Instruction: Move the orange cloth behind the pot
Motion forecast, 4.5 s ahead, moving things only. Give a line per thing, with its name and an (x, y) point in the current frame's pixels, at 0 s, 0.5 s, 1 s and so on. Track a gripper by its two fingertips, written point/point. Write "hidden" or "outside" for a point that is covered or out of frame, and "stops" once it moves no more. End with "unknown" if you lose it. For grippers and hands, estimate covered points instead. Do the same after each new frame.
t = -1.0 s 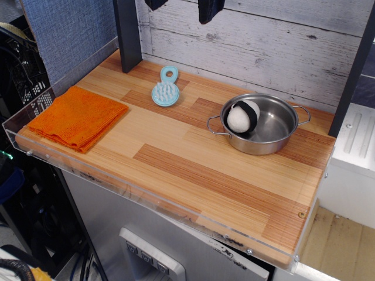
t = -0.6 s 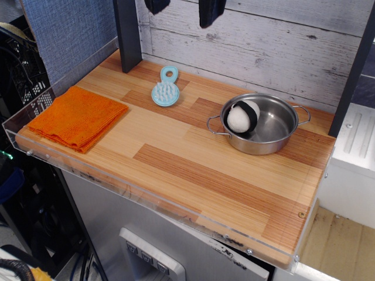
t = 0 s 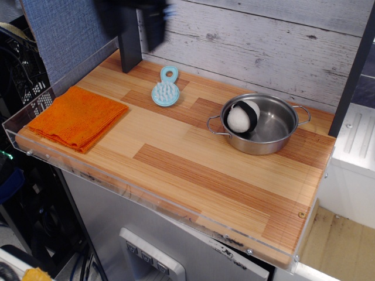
orange folded cloth: (79, 118) (79, 118) (79, 118) (79, 118) (79, 118) (79, 118) (81, 118) (130, 148) (146, 153) (146, 153)
black robot gripper: (110, 38)/(154, 50) (50, 71)/(88, 84) (42, 101)/(77, 114) (29, 103)/(61, 115) (46, 102)/(75, 117) (65, 112)/(92, 125) (73, 111)/(96, 126) (117, 138)/(149, 151) (122, 144)/(163, 153) (161, 60)/(205, 74)

